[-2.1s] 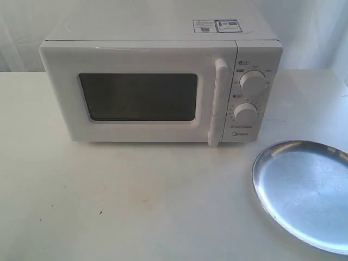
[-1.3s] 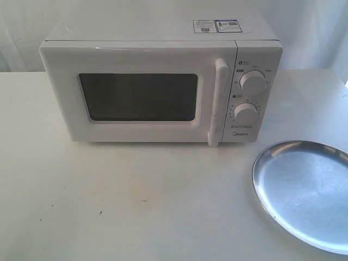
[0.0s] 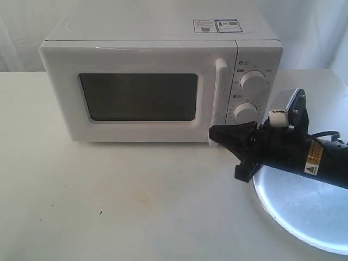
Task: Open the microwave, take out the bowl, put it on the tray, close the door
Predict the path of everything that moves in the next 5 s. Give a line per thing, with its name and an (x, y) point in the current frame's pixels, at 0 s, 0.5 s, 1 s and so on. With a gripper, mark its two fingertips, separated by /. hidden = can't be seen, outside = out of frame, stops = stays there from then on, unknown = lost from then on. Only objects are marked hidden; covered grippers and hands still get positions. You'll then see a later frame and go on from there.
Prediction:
white microwave door: (139, 94) (139, 94) (139, 94) (139, 94) (139, 94) (138, 94) (137, 96) (136, 103) (134, 110) stops
robot's right gripper: (208, 134)/(208, 134) (228, 113)/(228, 113) (222, 127)/(222, 127) (228, 113)/(232, 107) (207, 121)/(221, 98) (202, 117)/(210, 105) (193, 121)/(196, 114) (190, 132)/(193, 119) (200, 152)/(201, 136) (206, 172)/(208, 157) (204, 138)/(204, 133)

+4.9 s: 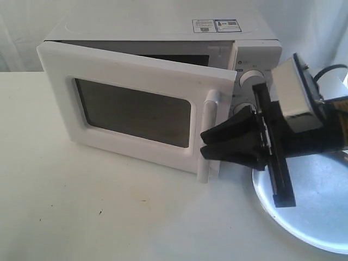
white microwave door: (134, 110) (134, 110) (110, 134) (42, 149) (24, 151) stops
robot's right gripper: (203, 156)/(202, 140) (295, 2)/(295, 2) (202, 111)/(202, 111) (190, 116)/(190, 116) (183, 89)/(183, 89) (143, 85)/(143, 85) (129, 85)/(133, 79) (129, 79)/(144, 59) (133, 88)/(145, 70) (136, 71)/(151, 60) (136, 71)/(151, 59)

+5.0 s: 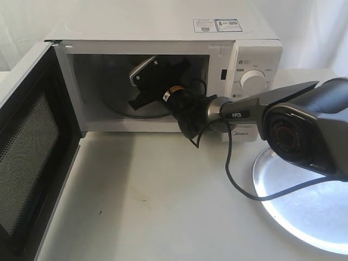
robot's right gripper: (136, 71)/(151, 59) (137, 82)/(149, 68) (140, 84)/(149, 73) (140, 74)/(140, 73) (138, 63)/(138, 63) (145, 58)/(150, 53) (138, 65)/(153, 50) (140, 76)/(151, 64) (139, 78)/(151, 65) (145, 78)/(152, 70) (134, 73)/(134, 73)

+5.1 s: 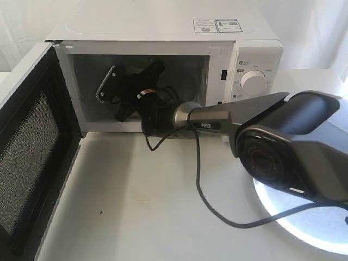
robot's right gripper: (129, 75)/(129, 75) (146, 62)/(146, 62) (138, 64)/(143, 59) (127, 66)/(139, 54) (130, 72)/(143, 60) (143, 77)/(153, 68) (142, 71)/(151, 61) (121, 78)/(135, 60) (125, 78)/(139, 61) (130, 79)/(136, 71) (123, 82)/(135, 63)

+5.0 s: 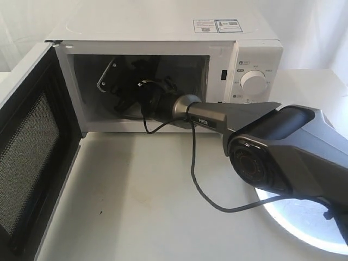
cream patterned bowl: hidden hidden hidden hidden hidden (123, 65) (117, 66) (116, 66) (116, 66) hidden (116, 66)
robot's right gripper: (123, 82)/(135, 63) (119, 84)/(127, 66) (120, 83)/(126, 69) (121, 83)/(128, 70) (123, 81)/(125, 77) (117, 88)/(117, 88) (107, 89)/(107, 89) (94, 89)/(94, 89) (103, 142)/(103, 142) (100, 88)/(100, 88) (160, 62)/(160, 62)

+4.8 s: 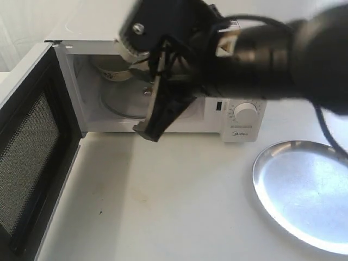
robot's right gripper: (133, 67)/(133, 67) (150, 79)/(150, 79) (120, 73)/(120, 73) (113, 74)/(113, 74) (111, 75)/(115, 68) (103, 78)/(114, 59) (110, 82)/(120, 63) (113, 80)/(121, 67) (112, 89)/(119, 77) (114, 82)/(116, 79) (108, 87)/(109, 85)

